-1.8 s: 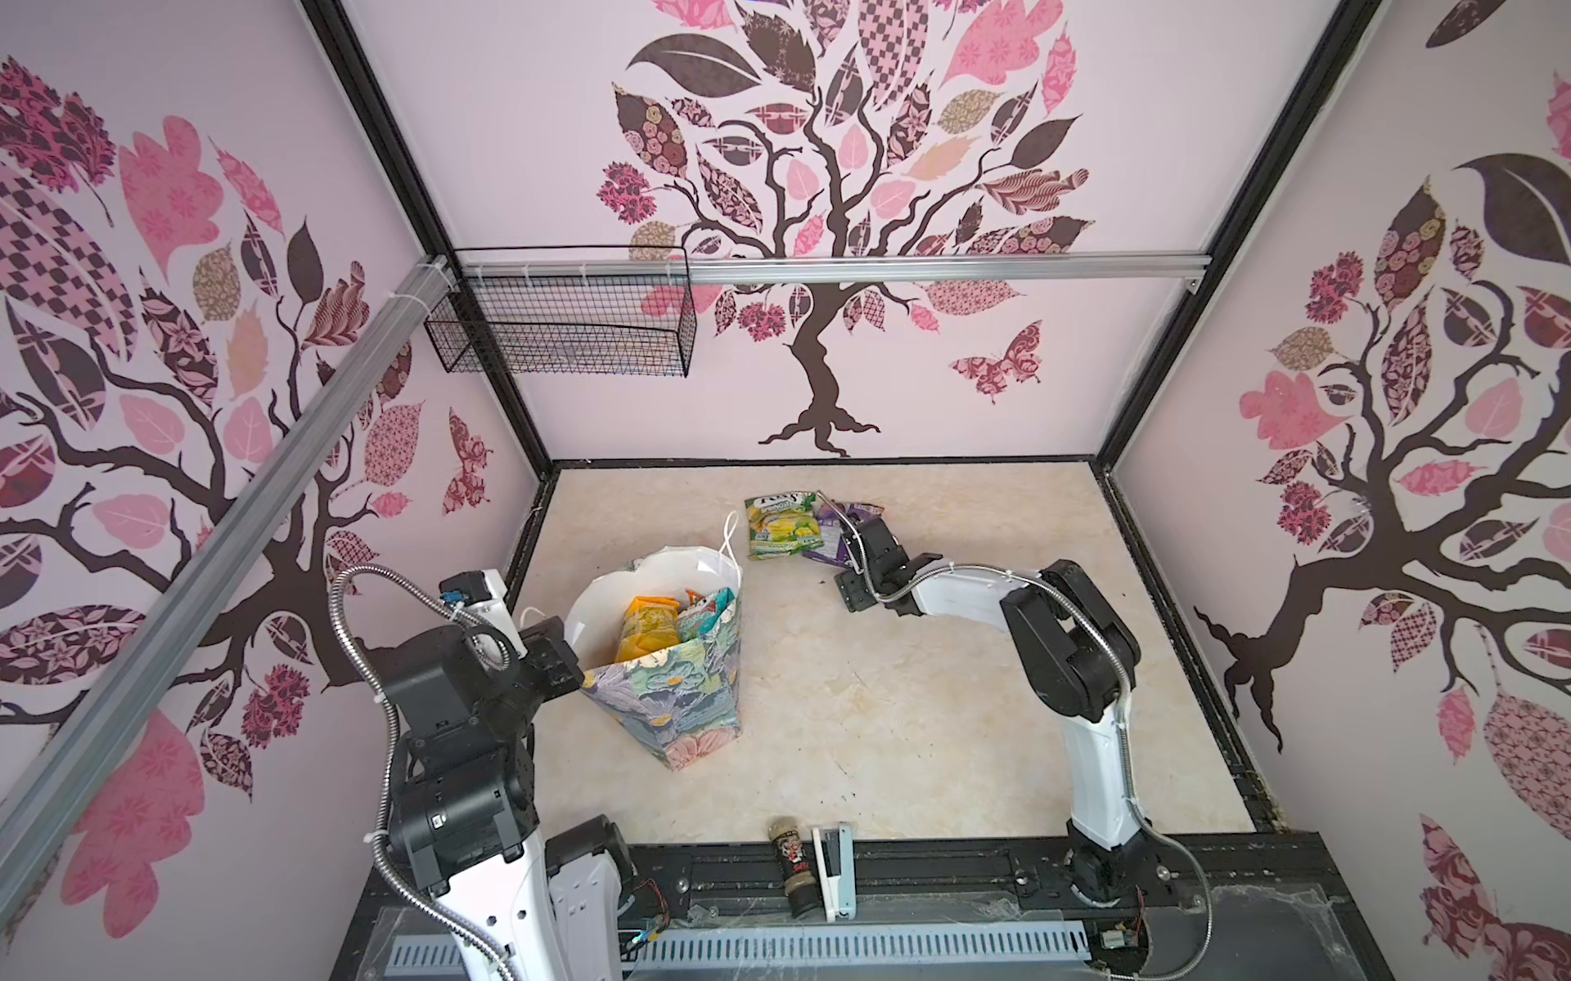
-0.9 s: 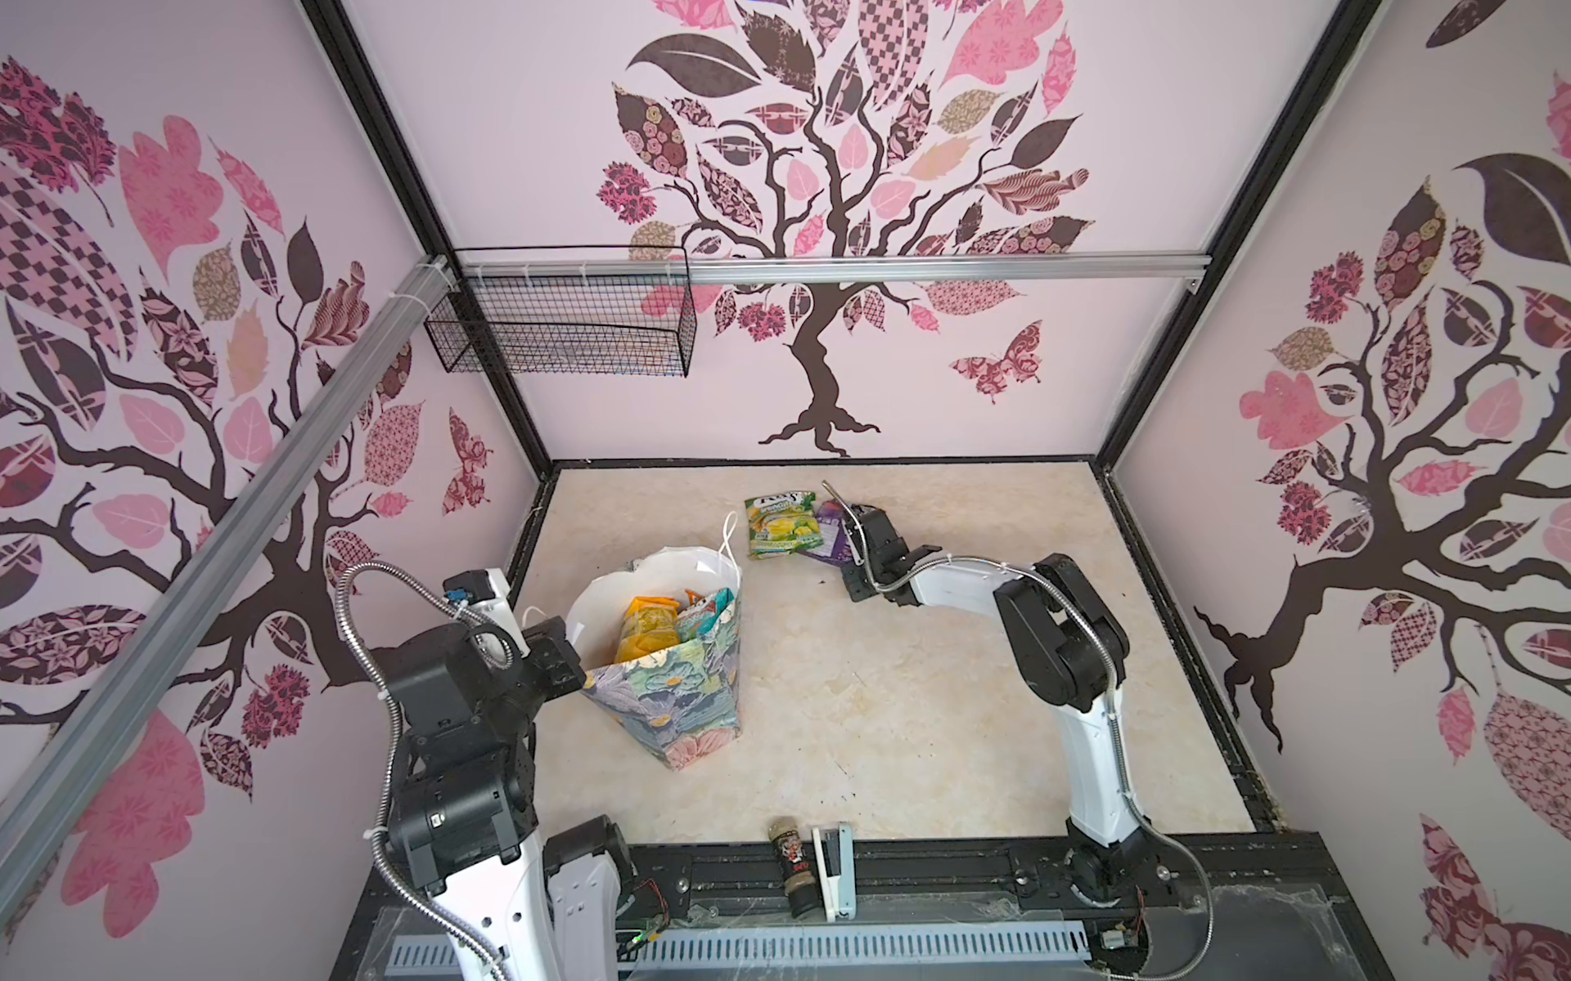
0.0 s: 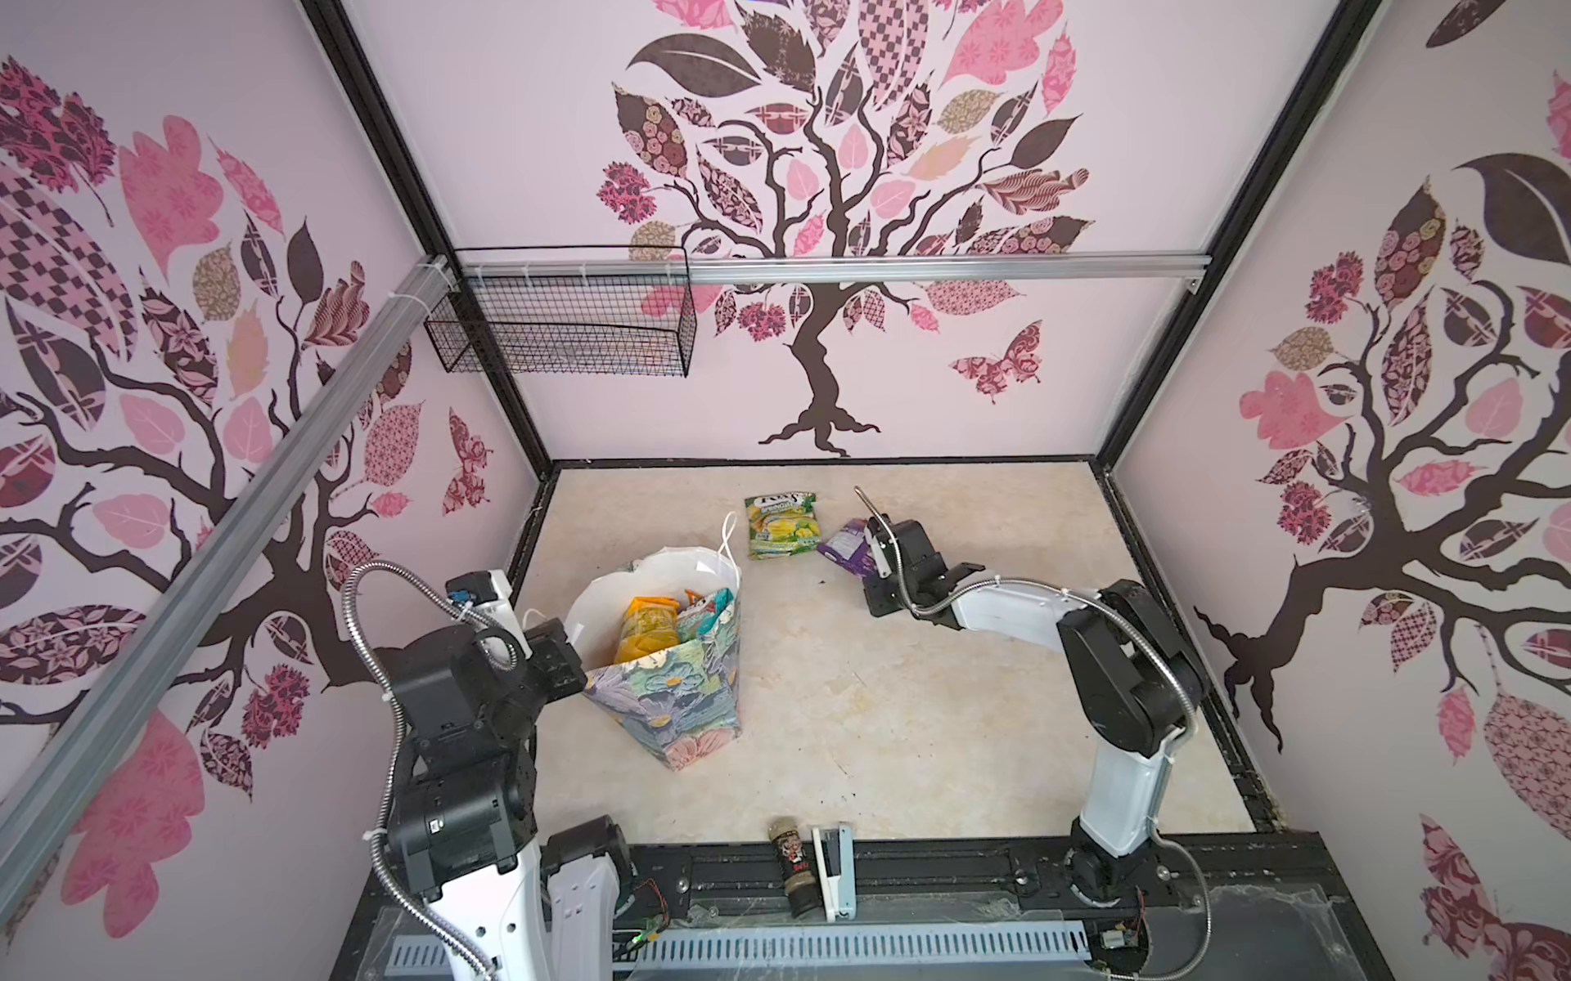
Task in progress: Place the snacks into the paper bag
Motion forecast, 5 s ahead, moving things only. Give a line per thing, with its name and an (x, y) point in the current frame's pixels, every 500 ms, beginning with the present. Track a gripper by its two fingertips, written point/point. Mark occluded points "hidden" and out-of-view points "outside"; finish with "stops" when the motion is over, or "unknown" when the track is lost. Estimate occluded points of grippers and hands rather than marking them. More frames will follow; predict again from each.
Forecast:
purple snack packet: (852, 547) (871, 544) (873, 567) (857, 546) (827, 517) (800, 493) (714, 515) (674, 554) (656, 581) (654, 601) (651, 621)
right gripper: (862, 554)/(869, 544) (876, 554)/(881, 544) (878, 550)/(883, 540) (861, 524)/(866, 514) (830, 486)/(835, 476) (800, 444)/(805, 434) (704, 464)/(709, 454) (661, 507)/(666, 498) (644, 545)/(650, 535) (645, 578)/(652, 568) (645, 611)/(655, 602)

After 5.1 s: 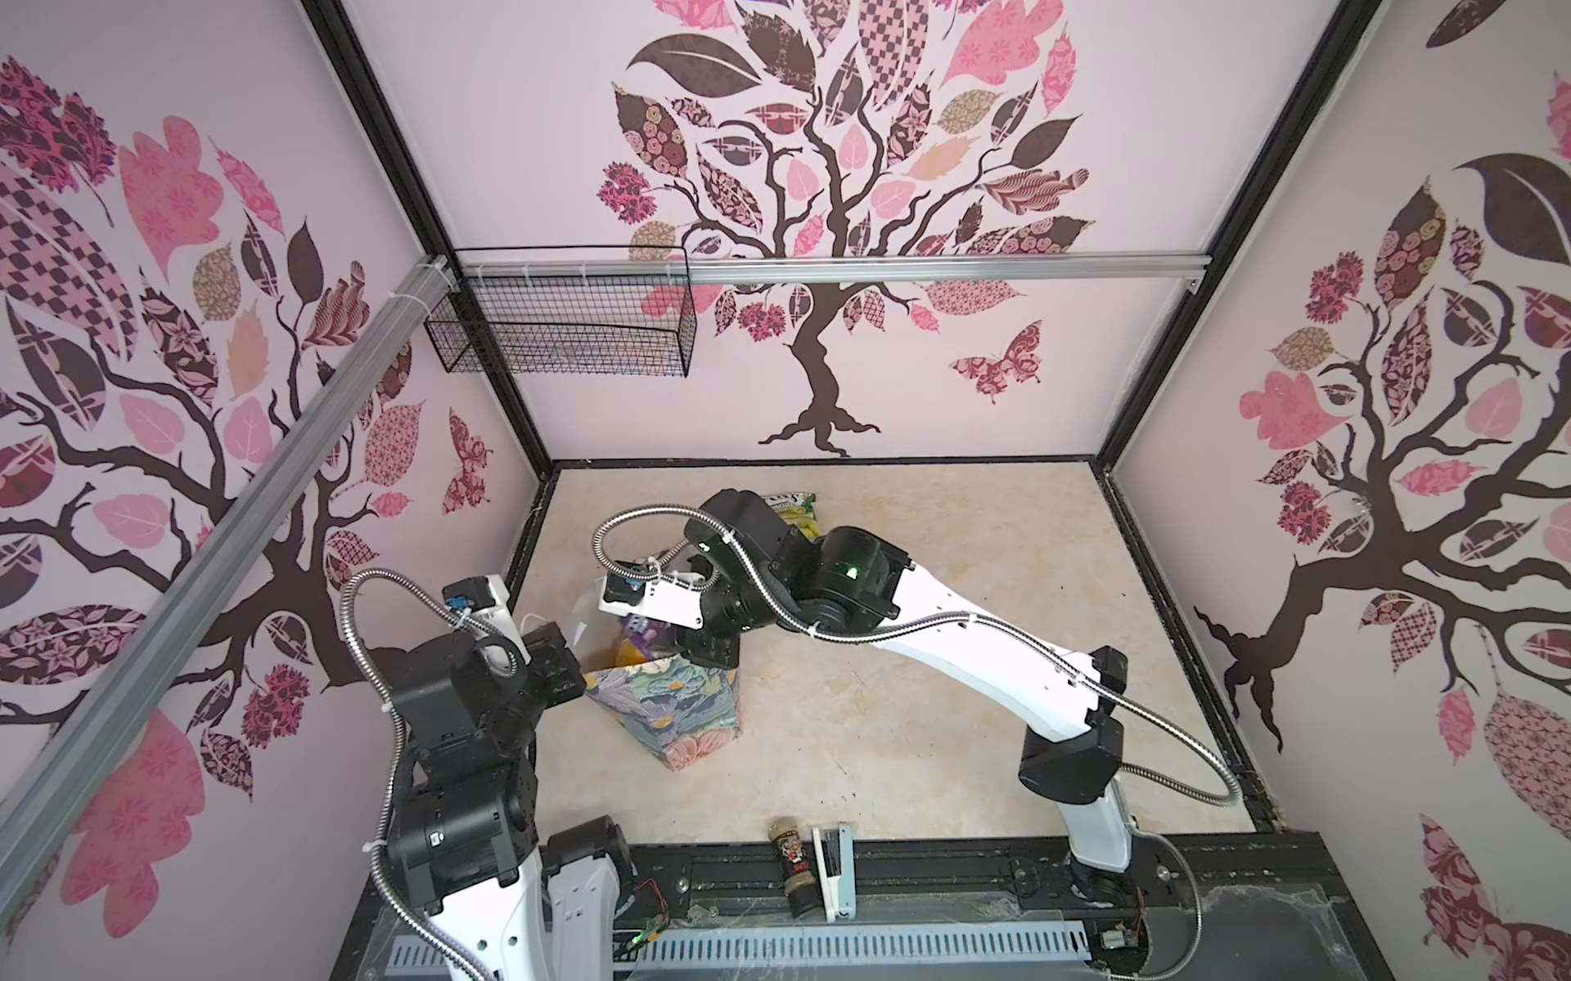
left gripper: (569, 640)/(577, 650) (570, 615)/(584, 640) (571, 589)/(592, 629) (591, 573)/(606, 621) (618, 585)/(619, 627) (632, 600)/(630, 631) (642, 604)/(641, 625) (647, 604)/(647, 622) (652, 599)/(652, 617) (649, 596)/(649, 614) (653, 579)/(651, 601)
right gripper: (646, 618)/(655, 608) (677, 600)/(689, 588) (708, 582)/(723, 569) (713, 571)/(728, 558) (714, 575)/(722, 568) (723, 585)/(730, 577) (726, 588)/(731, 580) stops

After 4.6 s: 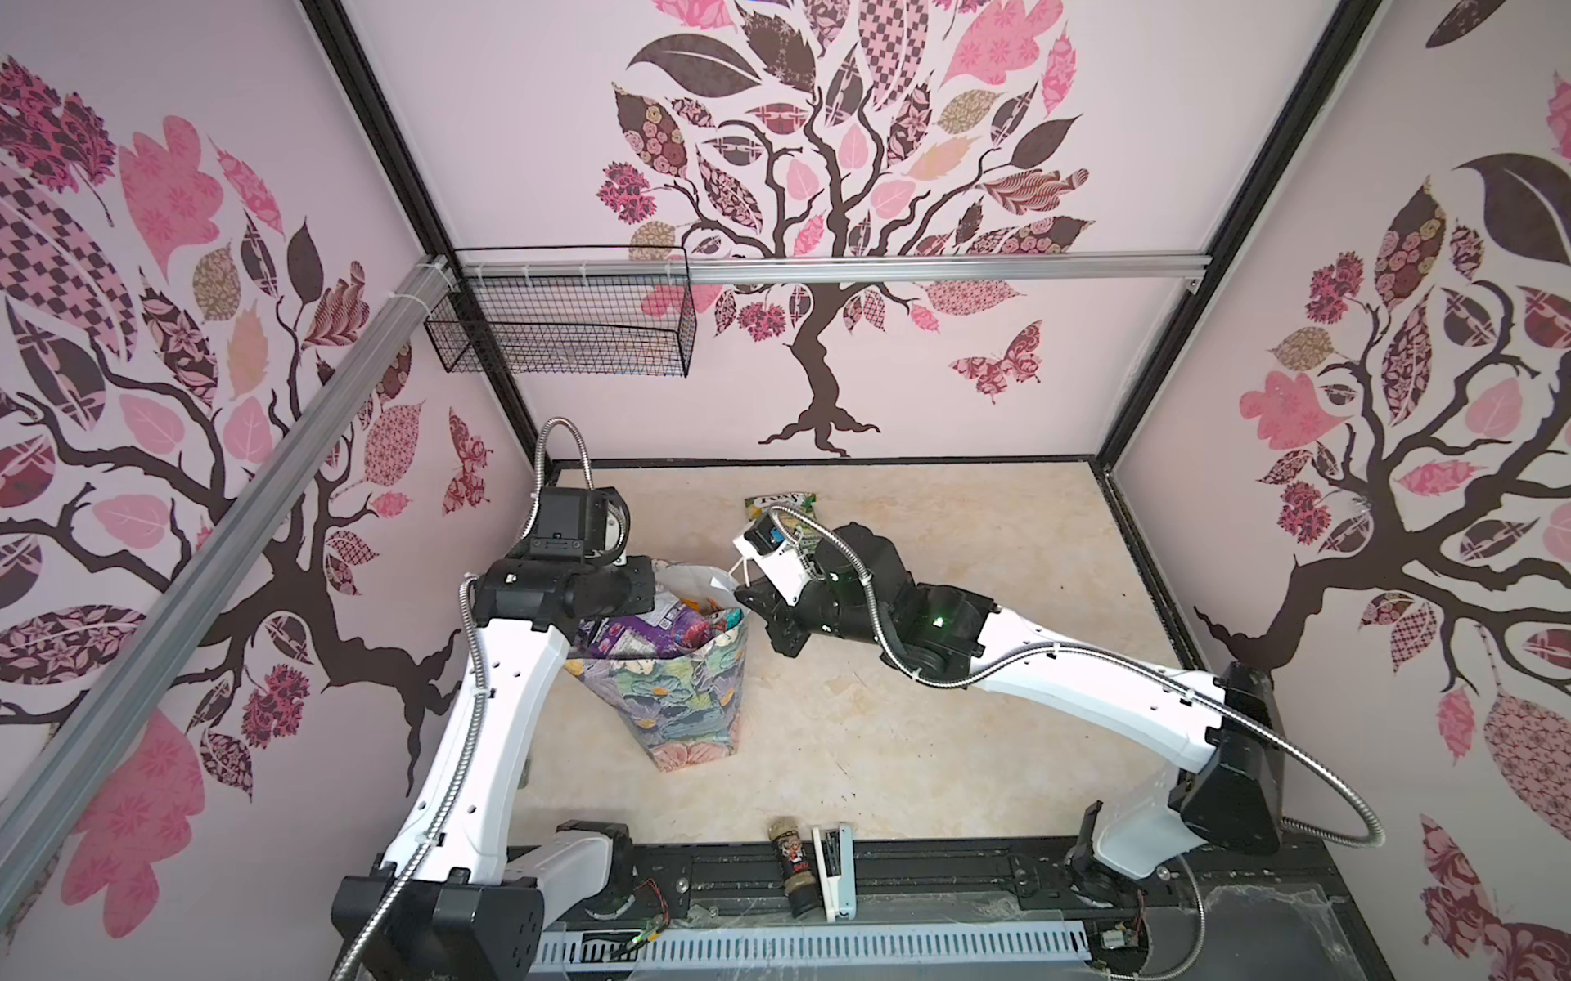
left gripper: (648, 596)/(648, 613) (654, 575)/(652, 598) (659, 554)/(656, 583) (662, 553)/(657, 583) (659, 582)/(655, 605) (655, 611)/(653, 628) (631, 604)/(633, 628) (569, 594)/(584, 635) (560, 596)/(577, 638) stops
right gripper: (734, 594)/(739, 586) (734, 594)/(739, 586) (734, 594)/(739, 586) (743, 587)/(754, 575) (767, 572)/(793, 546) (790, 557)/(832, 517) (837, 531)/(877, 513) (832, 552)/(862, 540) (830, 559)/(855, 546) (827, 567)/(849, 552) (819, 555)/(839, 540)

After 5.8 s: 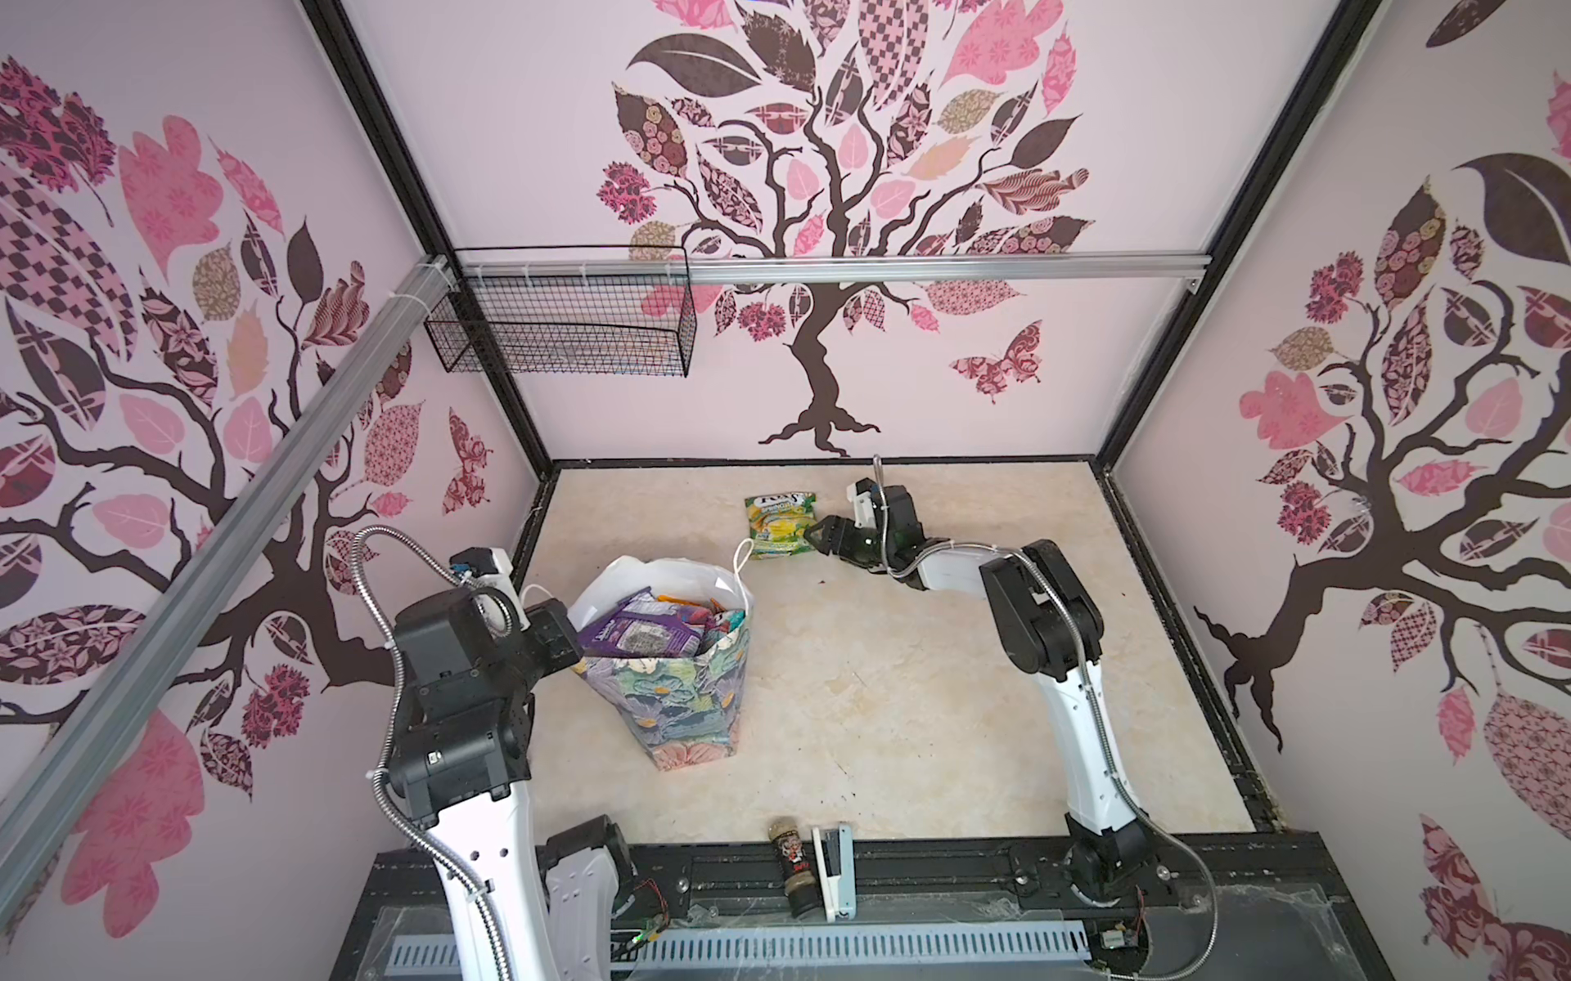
green and yellow snack packet: (783, 522) (790, 525) (796, 527) (803, 530) (835, 537) (869, 488) (827, 476) (733, 518) (677, 579) (676, 607) (679, 617)
left gripper: (560, 608)/(582, 650) (565, 615)/(583, 650) (571, 621)/(585, 650) (577, 628)/(587, 650) (584, 638)/(589, 650) stops
right gripper: (805, 537)/(822, 522) (810, 537)/(824, 524) (815, 537)/(826, 526) (820, 537)/(827, 527) (840, 520)/(844, 513) (857, 478)/(864, 471) (816, 464)/(824, 455) (722, 507)/(730, 497) (669, 565)/(676, 555) (671, 589)/(678, 579) (673, 603)/(681, 593)

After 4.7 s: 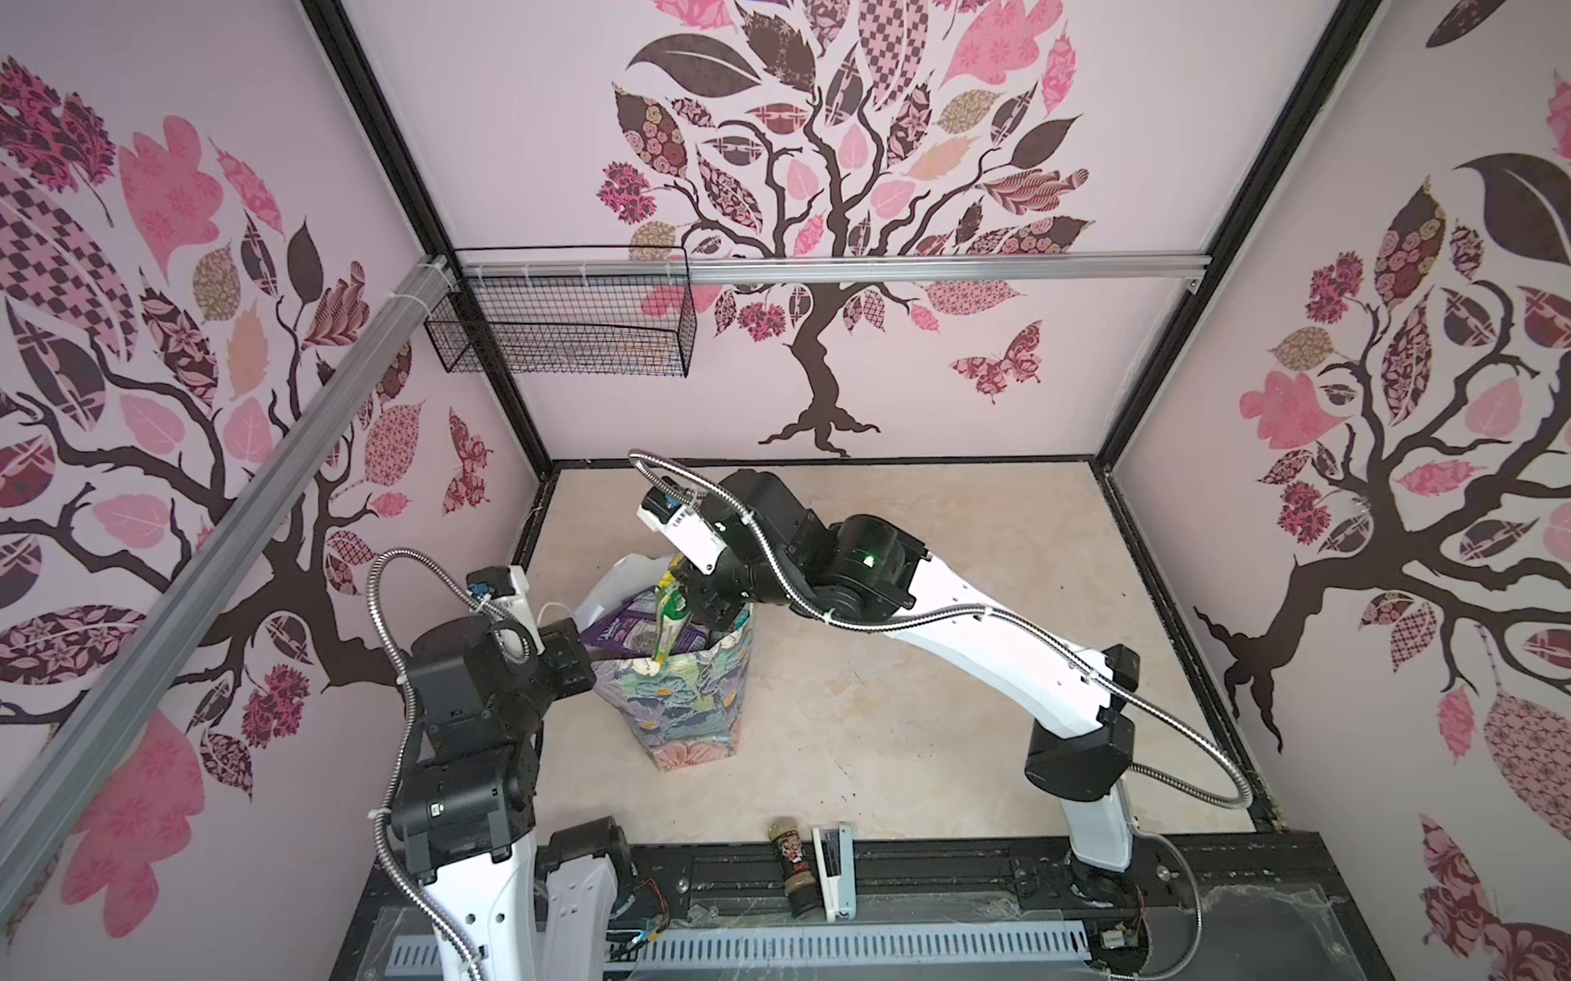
left gripper: (584, 640)/(589, 652) (584, 640)/(589, 652) (584, 640)/(589, 652) (584, 640)/(589, 652) (588, 625)/(594, 647) (597, 586)/(606, 635) (614, 571)/(621, 618) (644, 579)/(643, 616) (659, 594)/(655, 618) (653, 613)/(651, 629) (657, 618)/(654, 633)
right gripper: (673, 594)/(680, 584) (673, 609)/(682, 599) (663, 622)/(678, 609) (646, 633)/(672, 615) (674, 628)/(704, 601) (768, 598)/(795, 559) (739, 613)/(766, 574) (723, 598)/(742, 576) stops

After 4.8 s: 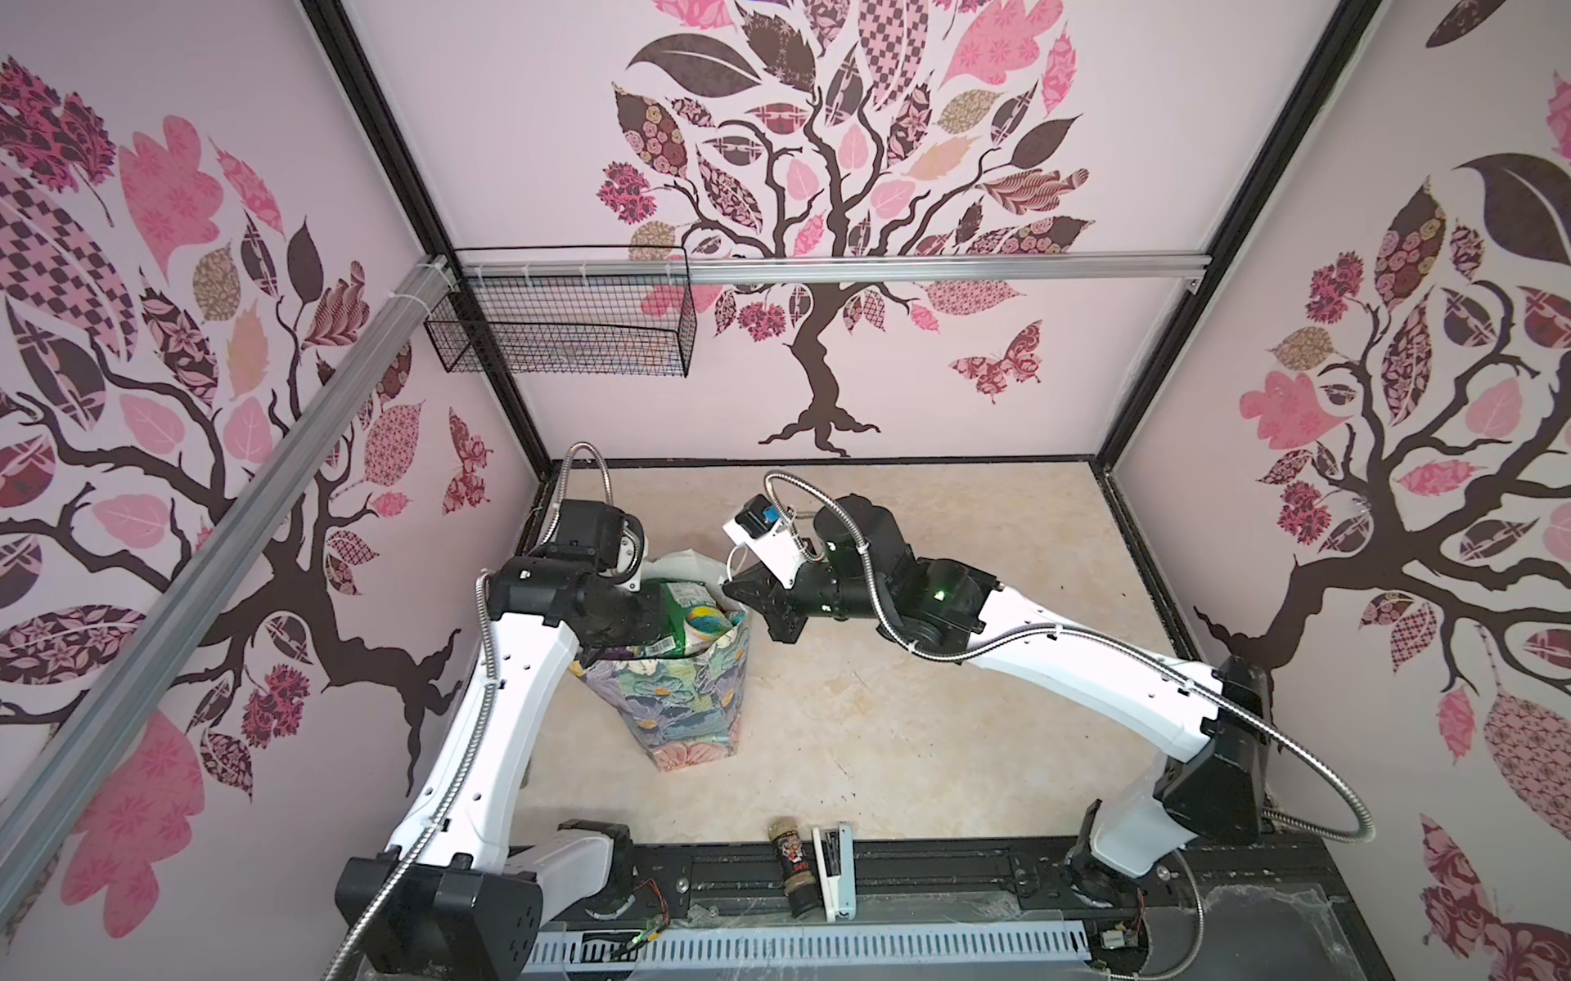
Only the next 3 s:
purple snack packet: (638, 638) (638, 638) (675, 628) (728, 597) (778, 587) stops
green and yellow snack packet: (668, 625) (668, 625) (692, 606) (754, 583) (809, 581) stops
floral paper bag: (668, 657) (668, 657) (714, 640) (767, 626) (813, 619) stops
left gripper: (653, 620)/(651, 635) (663, 613)/(660, 630) (628, 530)/(631, 564) (610, 520)/(617, 558) (604, 535)/(618, 578) (610, 571)/(632, 600) (616, 603)/(646, 616)
right gripper: (722, 589)/(727, 581) (731, 584)/(736, 576) (805, 522)/(810, 515) (871, 543)/(875, 535) (901, 553)/(936, 532) (963, 595)/(995, 570) (1021, 635)/(1043, 611)

